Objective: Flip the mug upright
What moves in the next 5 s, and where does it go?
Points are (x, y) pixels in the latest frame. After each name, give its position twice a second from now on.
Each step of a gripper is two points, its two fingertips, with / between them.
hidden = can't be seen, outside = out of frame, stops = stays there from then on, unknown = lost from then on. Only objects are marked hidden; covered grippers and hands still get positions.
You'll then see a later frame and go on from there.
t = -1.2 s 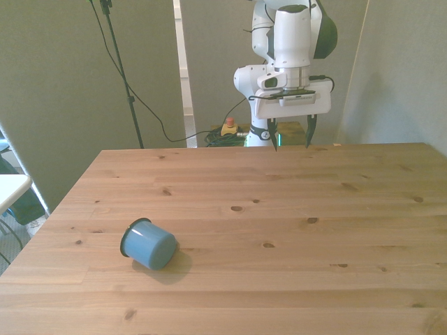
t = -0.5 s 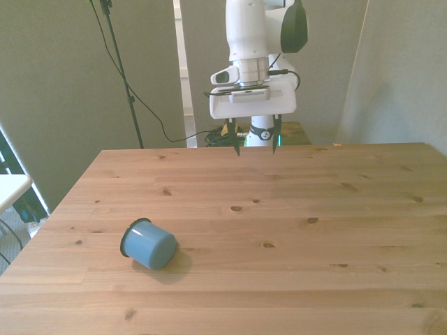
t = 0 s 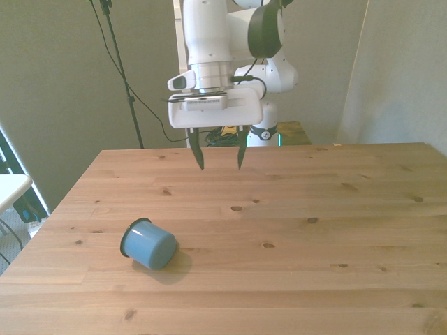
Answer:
blue enamel mug: (149, 244) (149, 244) (149, 244) (149, 244) (149, 244) (149, 245) (150, 246) (152, 247) (154, 247) (142, 243) (114, 241)
gripper: (204, 166)/(238, 166) (130, 187)/(158, 186) (107, 213)/(132, 211) (127, 229)/(151, 224) (142, 241)/(165, 234) (148, 241)/(169, 231) (152, 245)/(173, 234) (155, 244)/(170, 236) (157, 238)/(164, 235) (153, 233)/(154, 232) (116, 219)/(116, 219)

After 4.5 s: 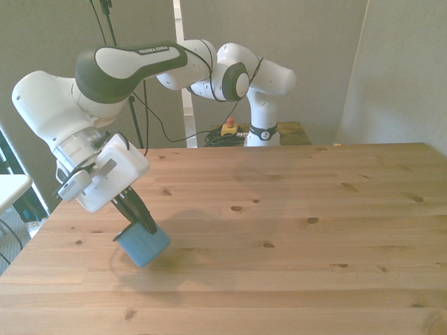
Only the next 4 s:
blue enamel mug: (142, 243) (114, 241) (85, 238) (93, 244) (109, 251) (117, 252) stops
gripper: (153, 233)/(154, 232) (116, 219)/(116, 219) (102, 233)/(102, 233) (122, 251)/(122, 251) (133, 252)/(133, 252) (137, 253)/(137, 253) (135, 247)/(136, 247) (123, 229)/(141, 231) (109, 221)/(142, 222)

